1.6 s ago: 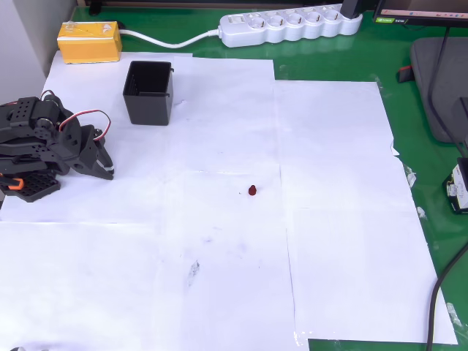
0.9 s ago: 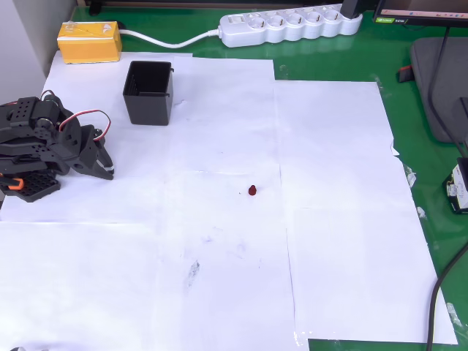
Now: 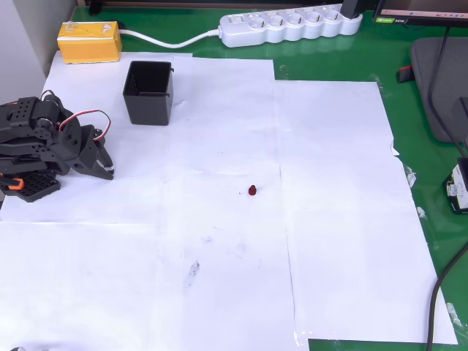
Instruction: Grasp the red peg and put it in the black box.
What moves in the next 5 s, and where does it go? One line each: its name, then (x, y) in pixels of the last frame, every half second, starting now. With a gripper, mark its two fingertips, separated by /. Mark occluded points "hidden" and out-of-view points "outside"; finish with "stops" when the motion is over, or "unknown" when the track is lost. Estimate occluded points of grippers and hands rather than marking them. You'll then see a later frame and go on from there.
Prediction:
black robot gripper: (113, 178)/(113, 173) (122, 174)/(122, 169) (132, 170)/(132, 165) (170, 163)/(169, 158) (167, 181)/(167, 175) (186, 183)/(187, 174) (202, 183)/(204, 168) (221, 188)/(223, 164) (233, 197)/(235, 167) (247, 200)/(248, 170) (253, 199)/(253, 168)

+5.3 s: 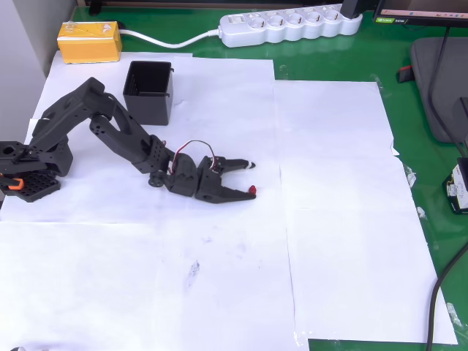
red peg: (252, 190) (252, 190) (252, 189) (248, 184) (227, 159) (206, 135) (183, 103) (162, 56) hidden hidden hidden
black robot gripper: (255, 197)/(255, 165) (256, 196)/(256, 171) (256, 196)/(257, 177) (252, 190)/(253, 177) (228, 166)/(231, 153) (205, 141)/(210, 129) (180, 110)/(187, 99) (157, 67)/(163, 56) (148, 77)/(153, 67) (138, 88)/(143, 78) (136, 80)/(142, 48)

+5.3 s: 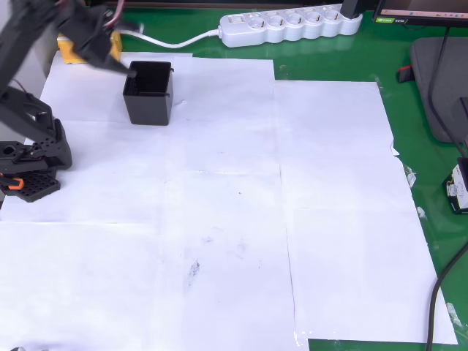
black robot gripper: (135, 75)/(142, 30) (130, 136)/(132, 119) (123, 173)/(123, 168) (113, 175)/(114, 170) stops

